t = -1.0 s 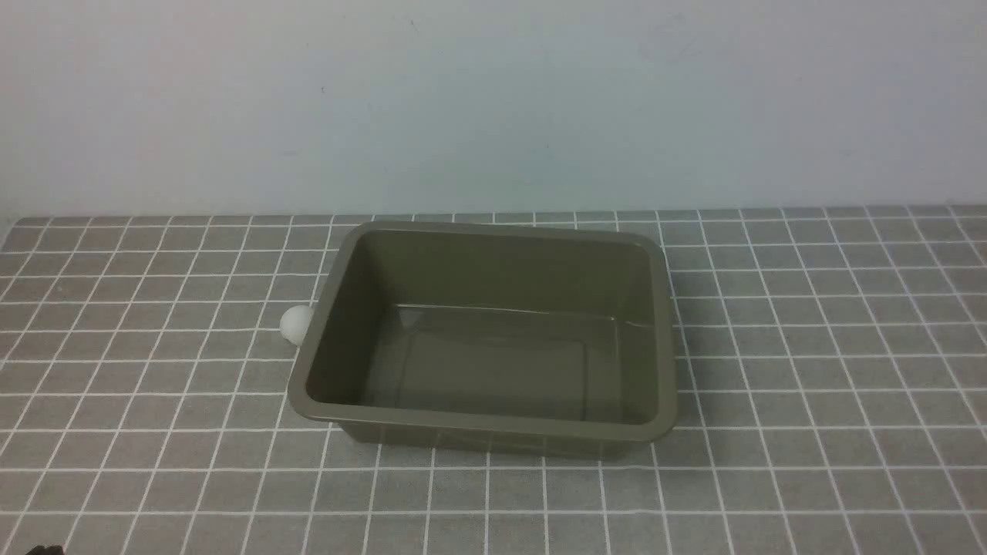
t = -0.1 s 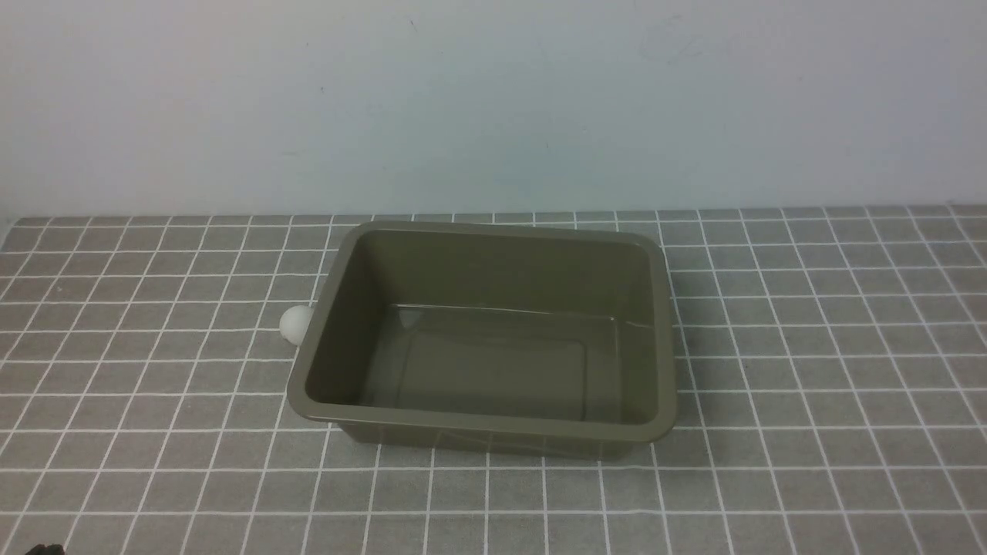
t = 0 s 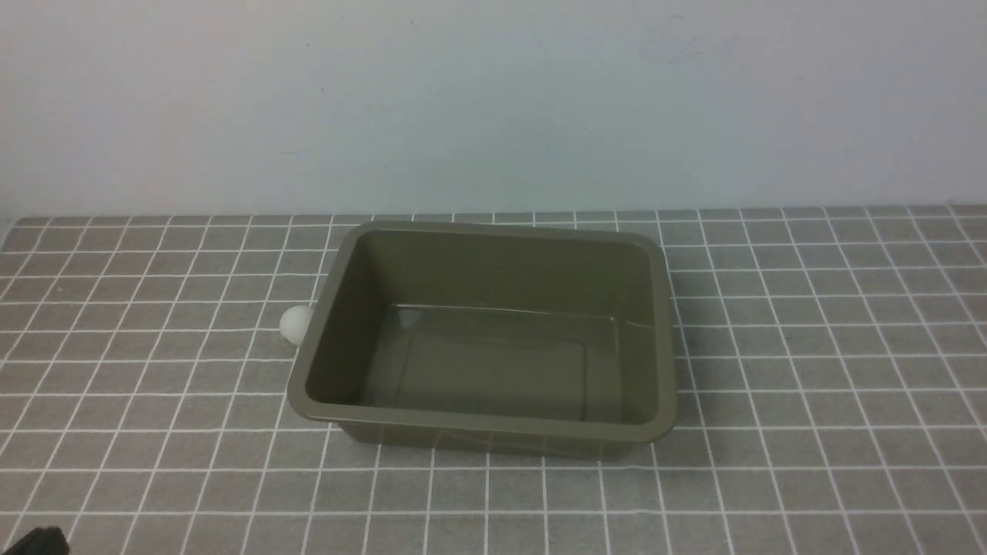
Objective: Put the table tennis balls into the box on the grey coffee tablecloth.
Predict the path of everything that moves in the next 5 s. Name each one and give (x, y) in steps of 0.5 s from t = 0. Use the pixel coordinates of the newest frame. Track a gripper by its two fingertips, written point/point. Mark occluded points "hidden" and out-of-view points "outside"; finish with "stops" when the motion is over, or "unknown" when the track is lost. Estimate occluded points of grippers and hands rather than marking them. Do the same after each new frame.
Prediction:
white table tennis ball: (299, 325) (299, 325) (299, 325) (299, 325) (299, 325) (288, 328) (349, 283) (423, 351) (473, 381) (516, 393) (522, 390)
robot's left gripper: (45, 550)/(46, 550) outside (177, 368)/(177, 368) (246, 293)/(247, 293) (262, 306)/(311, 306) (283, 326)/(316, 327) (304, 253)/(341, 257) (373, 263)/(419, 268) (238, 140)/(238, 140) (134, 210)/(134, 210) outside

